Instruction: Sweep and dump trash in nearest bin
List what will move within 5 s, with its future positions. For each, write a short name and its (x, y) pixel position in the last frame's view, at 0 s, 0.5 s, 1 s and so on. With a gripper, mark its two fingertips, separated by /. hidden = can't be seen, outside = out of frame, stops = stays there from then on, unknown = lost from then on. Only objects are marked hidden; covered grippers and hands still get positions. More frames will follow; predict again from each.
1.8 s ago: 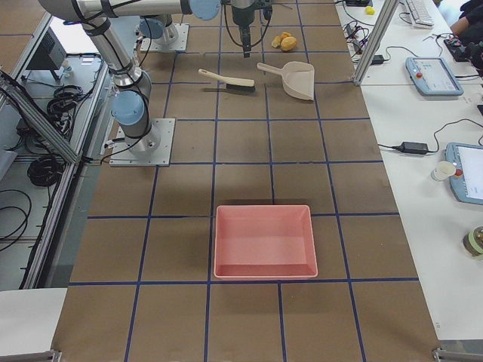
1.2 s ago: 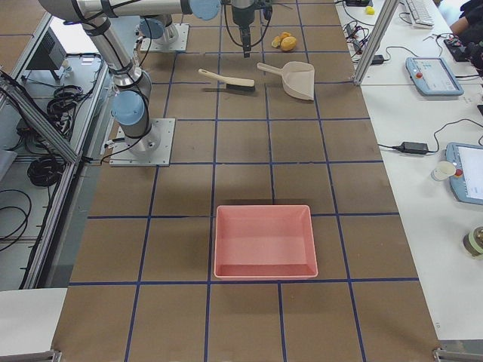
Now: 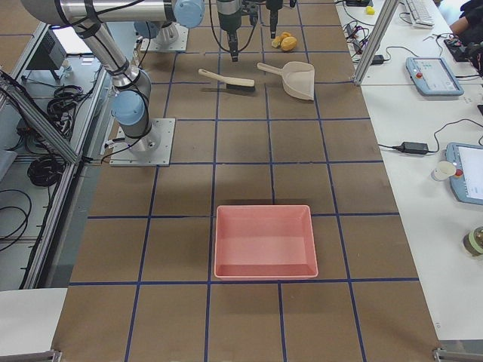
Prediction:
beige dustpan: (294, 78) (294, 78) (294, 78) (294, 78) (295, 79) (297, 76) (303, 65) (303, 45) (296, 26) (287, 15) (281, 14)
robot's left gripper: (273, 30)/(272, 39) (272, 51)/(270, 60) (265, 62)/(264, 71) (263, 66)/(263, 75) (264, 67)/(263, 75) (265, 70)/(265, 73) (273, 59)/(272, 62) (273, 32)/(271, 34) (266, 7)/(264, 10) outside outside
robot's right gripper: (234, 46)/(235, 61) (245, 47)/(248, 63) (256, 50)/(259, 67) (258, 54)/(261, 70) (257, 52)/(261, 69) (257, 52)/(260, 69) (256, 52)/(260, 69) (254, 50)/(257, 67) (247, 36)/(247, 53) (233, 35)/(231, 50) (223, 43)/(219, 56)

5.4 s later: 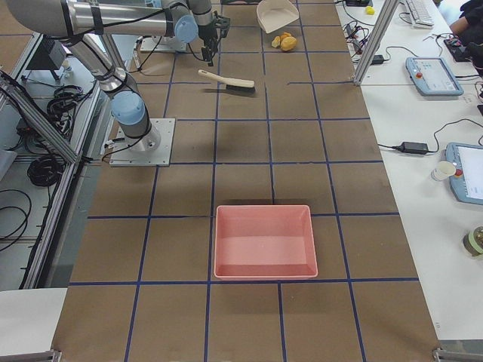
cream hand brush with black bristles: (231, 81) (231, 81) (231, 81) (231, 81) (231, 81) (231, 81) (231, 81) (237, 75) (243, 68) (250, 62) (263, 57)
beige dustpan: (277, 13) (276, 16) (276, 18) (275, 21) (275, 21) (275, 22) (275, 23) (274, 23) (274, 24) stops
robot's left gripper: outside outside outside outside outside (266, 1)/(261, 1) (266, 2)/(261, 2) (266, 4)/(261, 4) stops
robot's right gripper: (216, 52)/(211, 66) (214, 56)/(209, 70) (213, 59)/(209, 72) (211, 64)/(206, 76) (213, 69)/(208, 81) (212, 71)/(208, 83) (212, 72)/(208, 83) (212, 77)/(210, 81) (216, 72)/(215, 75) (232, 56)/(232, 59) (252, 46)/(253, 48)

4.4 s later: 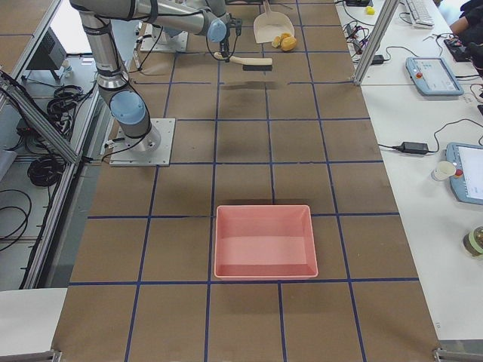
cream hand brush with black bristles: (248, 63) (261, 58) (274, 53) (284, 47) (284, 41) (284, 35) (282, 31) (271, 39) (261, 47) (250, 55) (236, 62)
beige dustpan: (273, 25) (273, 27) (274, 29) (274, 31) (274, 30) (274, 29) (274, 27) (275, 18) (277, 9) (278, 2) hidden
round orange potato-like lump: (288, 44) (288, 43) (288, 43) (288, 41) (285, 36) (283, 31) (281, 25) (280, 17) (279, 10) (278, 3) hidden
small yellow scrap: (276, 42) (276, 42) (276, 41) (275, 40) (271, 39) (267, 38) (265, 35) (266, 26) (268, 17) (269, 9) hidden
golden bread piece: (285, 36) (285, 36) (285, 36) (285, 35) (284, 31) (282, 27) (282, 22) (282, 15) (283, 7) (284, 1) hidden
robot's left gripper: (266, 6)/(261, 6) (266, 6)/(261, 6) (266, 6)/(261, 6) (266, 6)/(261, 6) (266, 6)/(262, 7) (266, 6)/(262, 7) (266, 9)/(261, 9) (267, 10)/(262, 10) (265, 3)/(260, 4) outside outside
robot's right gripper: (228, 58)/(228, 62) (249, 47)/(249, 50) (264, 46)/(265, 49) (268, 47)/(269, 50) (259, 34)/(260, 37) (255, 27)/(256, 30) (267, 29)/(269, 32) (267, 37)/(269, 40) (251, 45)/(252, 48) (226, 54)/(227, 57) (207, 64)/(208, 67)

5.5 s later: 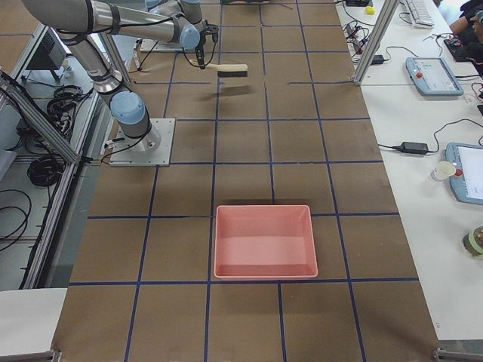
cream hand brush with black bristles: (223, 69) (227, 72) (228, 74) (229, 75) stops
robot's right gripper: (203, 66)/(203, 69) (207, 69)/(208, 72) (209, 71)/(210, 75) (209, 72)/(209, 75) (208, 73)/(209, 76) (208, 70)/(208, 78) (214, 65)/(214, 75) (226, 51)/(226, 64) (240, 41)/(240, 54) (258, 40)/(257, 54) (259, 44)/(259, 59)

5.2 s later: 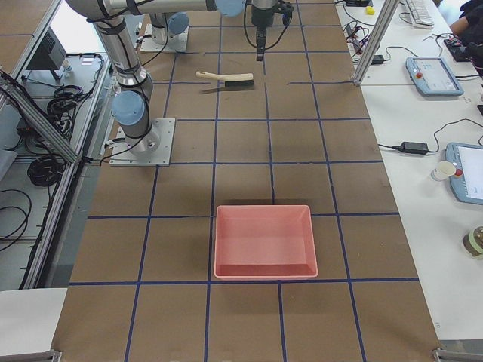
cream hand brush with black bristles: (229, 78) (229, 79) (229, 79) (229, 80) (229, 80) (229, 81) (229, 84) (229, 88) (229, 92) stops
beige dustpan: hidden (293, 0) (296, 9) (302, 22) (303, 40) (303, 59) (301, 67) (299, 72) (296, 77) stops
robot's left gripper: outside outside outside (274, 2)/(272, 5) (274, 23)/(273, 26) (275, 46)/(275, 49) (272, 59)/(272, 62) (271, 64)/(271, 68) (268, 66)/(268, 69) (270, 50)/(272, 59) (262, 12)/(264, 21)

